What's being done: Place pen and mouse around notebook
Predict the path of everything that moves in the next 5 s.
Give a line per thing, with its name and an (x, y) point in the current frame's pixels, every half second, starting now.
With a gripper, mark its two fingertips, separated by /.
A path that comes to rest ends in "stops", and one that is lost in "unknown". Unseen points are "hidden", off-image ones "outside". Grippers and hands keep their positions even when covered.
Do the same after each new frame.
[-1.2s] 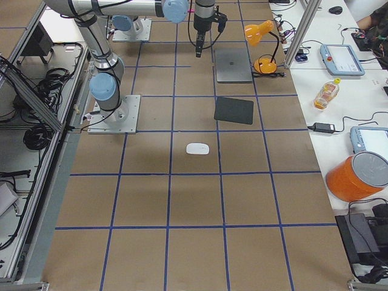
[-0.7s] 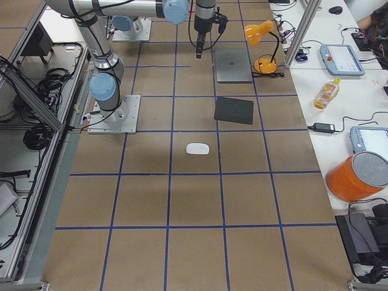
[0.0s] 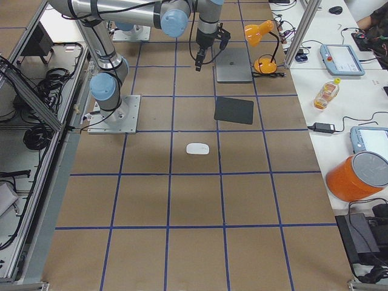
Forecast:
white computer mouse: (198, 149) (198, 149) (198, 149) (198, 149) (198, 149) (198, 149) (198, 149) (198, 149) (198, 148) (206, 144) (226, 122)
pink pen: hidden hidden hidden (195, 10) (195, 10) (195, 11) (193, 15) (193, 29) (194, 42) (198, 55) (199, 61)
right gripper: (198, 71)/(198, 67) (196, 94)/(196, 90) (194, 118)/(194, 112) (193, 138)/(193, 132) (195, 149)/(195, 142) (196, 157)/(197, 149) (197, 158)/(198, 150) (198, 158)/(198, 149) (199, 157)/(200, 148) (207, 152)/(207, 144) (227, 128)/(227, 121)
left gripper: outside outside outside (193, 6)/(193, 3) (194, 9)/(194, 6) (193, 12)/(193, 9) (192, 16)/(192, 15) (194, 29)/(192, 28) (195, 42)/(193, 41) (199, 53)/(196, 53) (202, 59)/(198, 59)

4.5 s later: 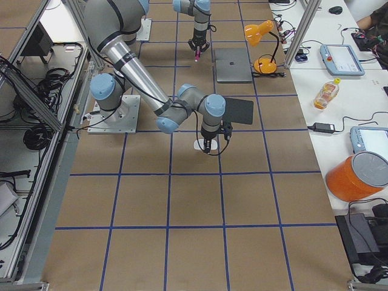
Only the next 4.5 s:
white computer mouse: (206, 144) (226, 122) (234, 113) (236, 110) (237, 108) stops
pink pen: (198, 55) (199, 61) hidden hidden hidden hidden (199, 65) stops
right gripper: (207, 152)/(207, 144) (227, 128)/(227, 121) (235, 118)/(235, 111) (237, 116)/(237, 108) (239, 114)/(239, 106) (235, 101)/(235, 94) (230, 87)/(231, 82) (220, 76)/(221, 72) (210, 66)/(211, 62) (202, 59)/(203, 55)
left gripper: (199, 53)/(196, 53) (202, 59)/(198, 59) (202, 49)/(199, 49) (201, 30)/(199, 29) (200, 11)/(199, 9) outside outside outside outside outside

